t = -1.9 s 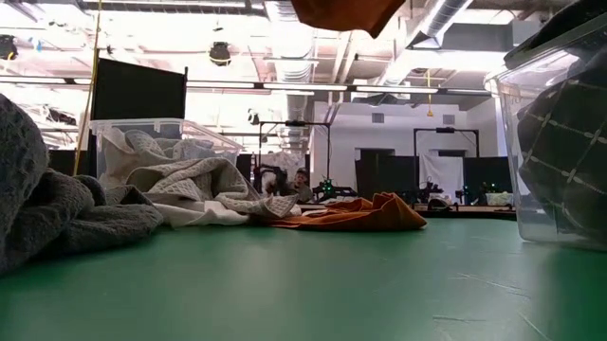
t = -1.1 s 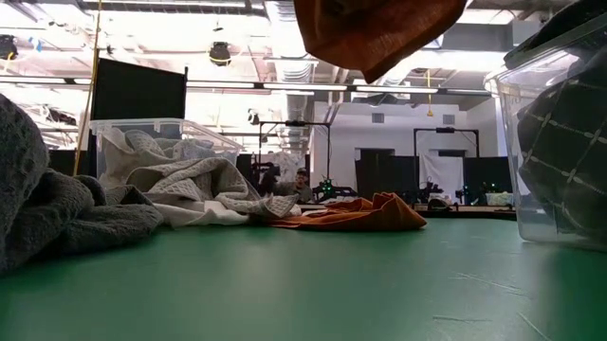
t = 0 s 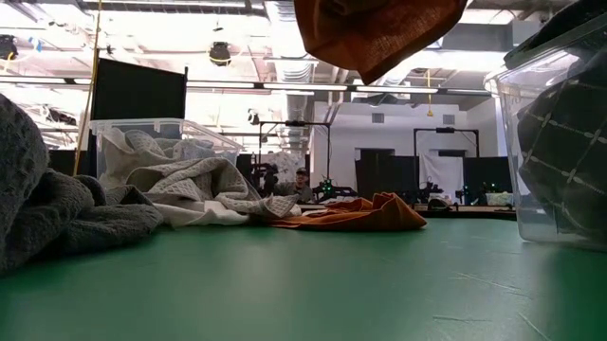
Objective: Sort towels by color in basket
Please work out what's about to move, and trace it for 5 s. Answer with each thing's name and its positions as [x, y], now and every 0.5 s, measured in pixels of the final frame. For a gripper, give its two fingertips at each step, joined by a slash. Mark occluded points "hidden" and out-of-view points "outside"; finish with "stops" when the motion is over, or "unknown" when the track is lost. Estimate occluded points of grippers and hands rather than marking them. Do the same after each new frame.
orange towel: [376, 30] [377, 31] [371, 54] [370, 112] [378, 109] [418, 95] [457, 92] [501, 64] [503, 39] [507, 66] [511, 95]
robot's right gripper: outside outside outside outside outside outside outside outside [497, 13]/[497, 17] [494, 17]/[496, 21] [502, 18]/[502, 23]

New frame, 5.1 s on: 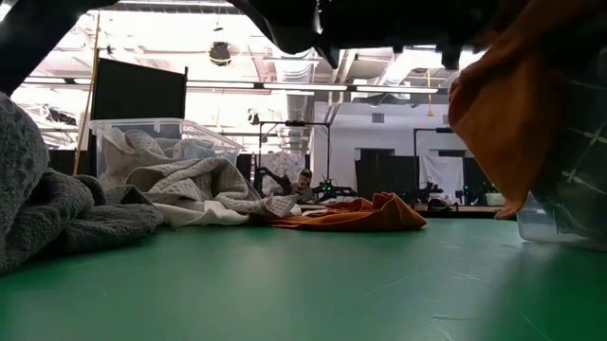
orange towel: [512, 100] [512, 100] [510, 99] [521, 89] [532, 83] [542, 77] [550, 74] [557, 73] [568, 68] [572, 66] [567, 55]
clear plastic bin with dark towels: [558, 137] [558, 137] [558, 137] [559, 138] [566, 137] [574, 136] [576, 135] [576, 135] [580, 135] [584, 135] [594, 133]
robot's left gripper: outside [575, 0]/outside outside outside [304, 59]/[286, 45] [312, 108]/[297, 102] [322, 106]/[309, 100] [324, 104]/[312, 98] [321, 107]/[309, 100] [321, 109]/[311, 103] [329, 107]/[319, 103]
robot's right gripper: [504, 12]/[504, 18] outside [561, 25]/[544, 32] outside outside outside outside outside/[605, 49] outside outside outside

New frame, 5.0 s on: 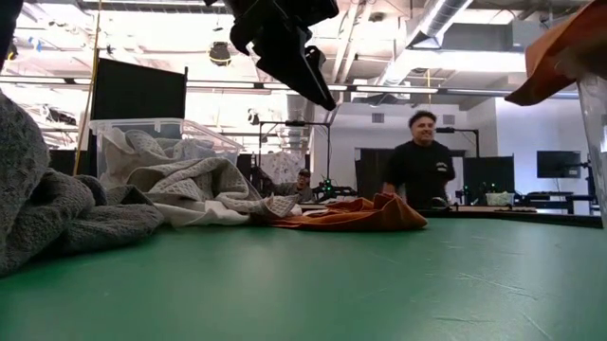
orange towel: [353, 214] [353, 214] [353, 214] [360, 215] [382, 208] [396, 169] [440, 78] [486, 20] hidden hidden hidden
robot's left gripper: [329, 107]/[319, 103] [347, 124]/[342, 119] [363, 173]/[356, 172] [370, 226]/[363, 232] [391, 240]/[390, 241] [409, 171]/[409, 171] outside outside outside outside outside

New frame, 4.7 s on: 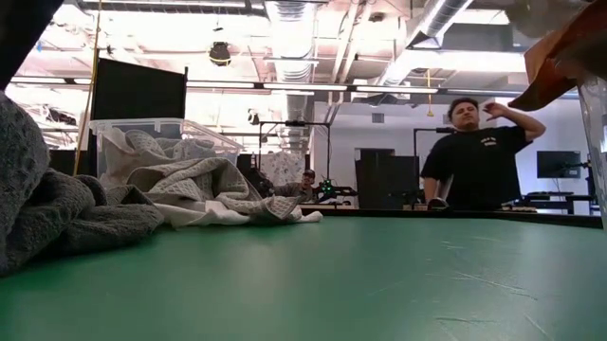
orange towel: [567, 55] [568, 68] [569, 81] [566, 80] [564, 71] [572, 50] [585, 48] [588, 69] [587, 76] [587, 75] [594, 76]
orange towel: hidden hidden [544, 53] [539, 50] [543, 30] [550, 9] hidden hidden hidden [579, 11] hidden
robot's left gripper: outside outside outside outside outside outside outside outside outside [265, 88]/[241, 68] [251, 140]/[228, 125]

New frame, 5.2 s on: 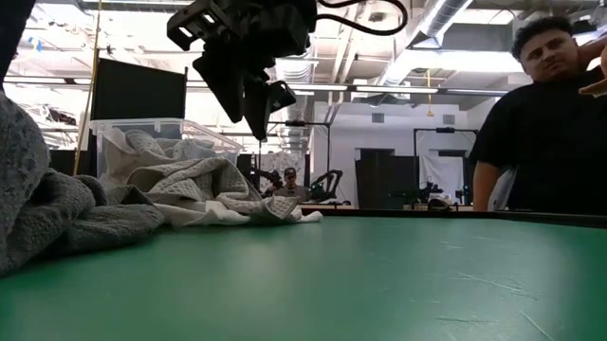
orange towel: [599, 78] [590, 68] stops
robot's left gripper: [255, 135]/[233, 121] [275, 72]/[260, 64] [248, 52]/[240, 49] [255, 14]/[261, 14] [248, 10]/[255, 15] outside outside outside [240, 28]/[240, 30] [255, 65]/[246, 63] [256, 139]/[246, 142]

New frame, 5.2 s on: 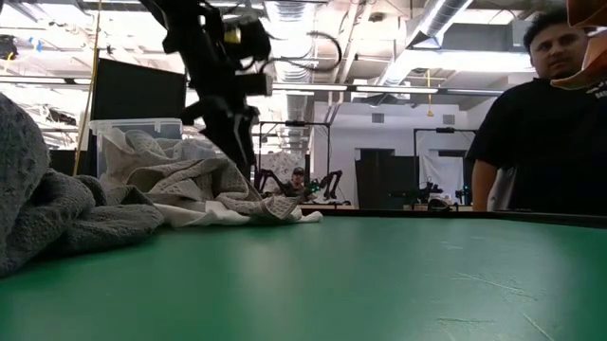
light grey waffle towel: [207, 188] [209, 189] [217, 186] [245, 163] [268, 108] [216, 67] [183, 91] [186, 122] [188, 147] stops
robot's left gripper: [251, 162]/[242, 165] [242, 186]/[233, 193] [238, 189]/[238, 189] [283, 124]/[283, 124] [279, 31]/[279, 31] [215, 4]/[215, 4] [216, 47]/[216, 47] [196, 96]/[196, 96] [178, 148]/[178, 148] [180, 161]/[180, 161] [181, 159]/[178, 162]

